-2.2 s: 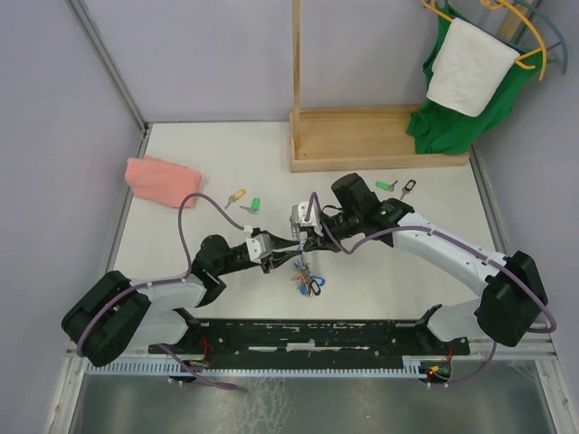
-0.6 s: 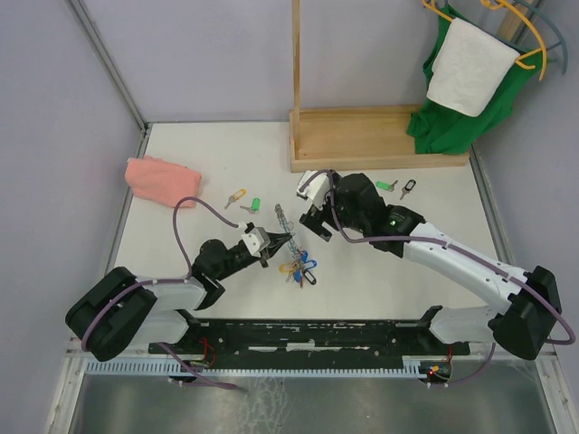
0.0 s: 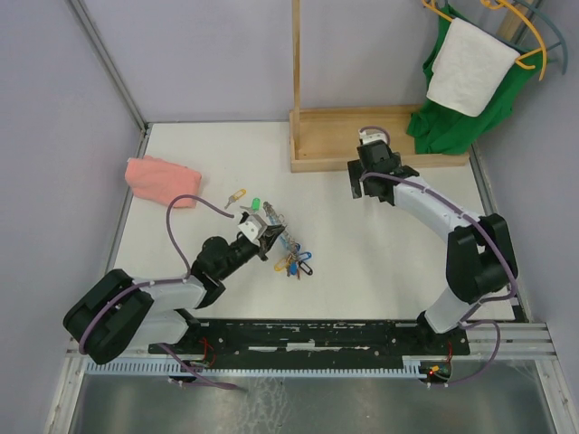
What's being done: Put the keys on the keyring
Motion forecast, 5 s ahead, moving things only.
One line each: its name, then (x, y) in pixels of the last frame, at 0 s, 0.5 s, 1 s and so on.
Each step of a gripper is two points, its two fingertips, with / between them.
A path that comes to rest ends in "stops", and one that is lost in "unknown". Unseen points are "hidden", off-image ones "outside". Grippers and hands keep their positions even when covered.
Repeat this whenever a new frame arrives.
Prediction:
key with green tag: hidden hidden (386, 186) (385, 187) (380, 198) (361, 229) (346, 247) (341, 247) stops
robot's left gripper: (284, 226)/(284, 226) (284, 229)/(284, 229) (285, 230)/(285, 230) (286, 231)/(286, 231) (288, 233)/(288, 233) (288, 234)/(288, 234) (287, 238)/(287, 238) stops
robot's right gripper: (364, 189)/(392, 184) (388, 185)/(402, 188) (393, 181)/(397, 183) (391, 185)/(391, 185) (385, 193)/(385, 193) (351, 223)/(351, 223) (335, 242)/(335, 242) (331, 239)/(337, 236) (332, 241)/(336, 239) stops

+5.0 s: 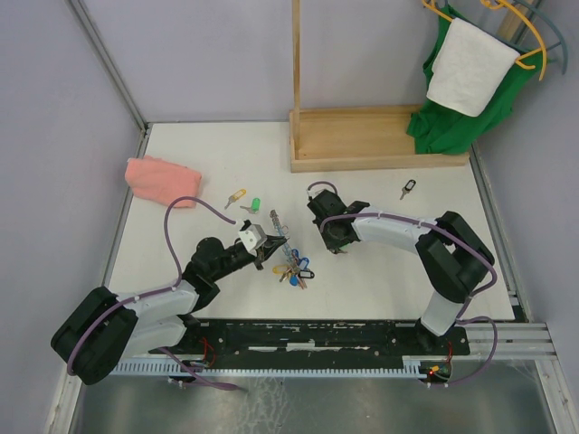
key with green tag: (340, 247) (339, 246) (326, 237) (317, 243) (308, 255) hidden hidden hidden hidden hidden hidden
robot's left gripper: (286, 239)/(286, 239) (287, 239)/(287, 239) (288, 244)/(288, 244) (291, 248)/(291, 248) (294, 245)/(294, 245) (293, 250)/(293, 250) stops
robot's right gripper: (333, 244)/(335, 243) (336, 244)/(336, 244) (331, 233)/(331, 233) (316, 244)/(316, 244) (310, 251)/(310, 251) (305, 252)/(305, 252) (302, 250)/(302, 250) stops

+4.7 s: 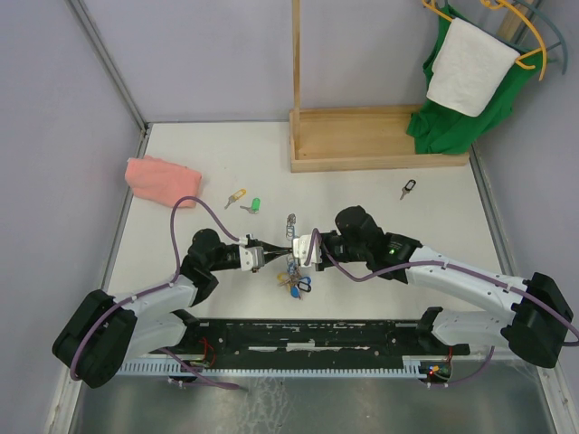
keyring with bunch of tagged keys: (294, 261) (293, 261) (293, 260) (290, 252) (289, 247) (290, 246) (290, 247) (291, 247) (296, 253) (301, 259) (304, 263)
robot's left gripper: (293, 251)/(293, 251) (292, 250)/(292, 250) (292, 247)/(292, 247) (289, 238)/(289, 238) (290, 236)/(290, 236) (291, 236)/(291, 236) (291, 237)/(291, 237) (292, 236)/(292, 236) (292, 237)/(292, 237) (290, 234)/(292, 239) (291, 240)/(294, 250)
robot's right gripper: (301, 251)/(301, 251) (296, 249)/(296, 249) (295, 249)/(295, 249) (293, 245)/(293, 245) (295, 245)/(296, 242) (297, 247)/(298, 236) (295, 246)/(299, 235) (293, 244)/(296, 238) (295, 240)/(295, 240) (301, 241)/(301, 241) (304, 243)/(304, 243)

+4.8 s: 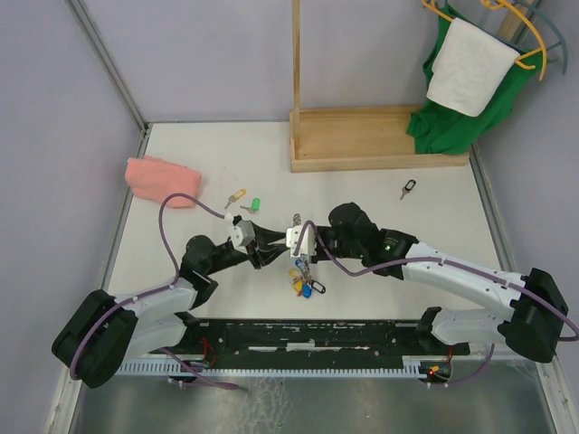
robot's left gripper: (289, 235)/(292, 244) (297, 240)/(299, 252) (302, 245)/(303, 252) (304, 248)/(304, 248) (303, 244)/(303, 244) (300, 245)/(300, 245) (300, 242)/(300, 242) (295, 241)/(298, 250) (300, 245)/(301, 252) stops

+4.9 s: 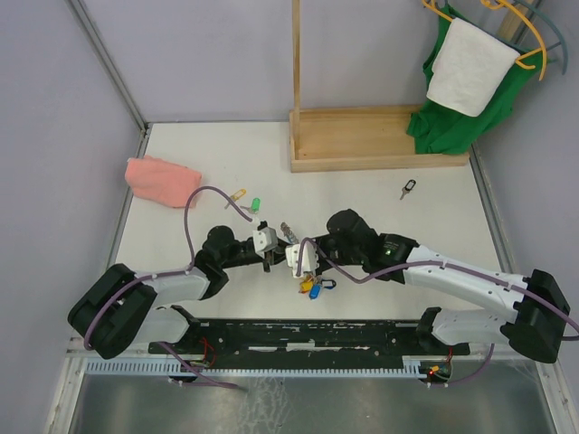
keyring with bunch of tagged keys: (305, 265) (304, 266) (302, 267) (301, 266) (302, 267) (303, 269) (303, 267) (301, 260) (298, 253) (299, 257) (299, 258)
robot's right gripper: (306, 248)/(306, 248) (304, 249)/(304, 249) (305, 252)/(305, 252) (313, 252)/(313, 244) (308, 248)/(308, 239) (303, 251)/(302, 243) (302, 248)/(302, 248) (304, 240)/(304, 240) (302, 236)/(302, 236) (302, 242)/(302, 242) (299, 242)/(299, 242)

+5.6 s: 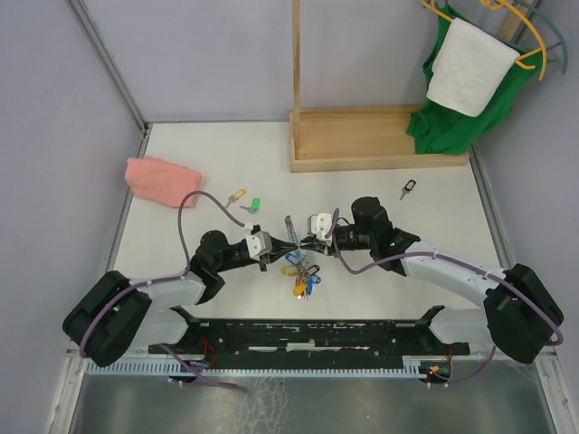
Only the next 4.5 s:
keyring with bunch of tagged keys: (299, 262) (297, 256) (295, 260) (292, 261) (292, 260) (292, 258) (292, 254) stops
robot's left gripper: (298, 245)/(298, 245) (299, 236)/(299, 236) (292, 242)/(292, 242) (287, 243)/(287, 243) (289, 242)/(289, 242) (290, 241)/(290, 241) (286, 240)/(287, 243) stops
robot's right gripper: (301, 246)/(301, 242) (306, 245)/(306, 230) (305, 241)/(306, 228) (297, 243)/(297, 232) (292, 241)/(292, 234) stops

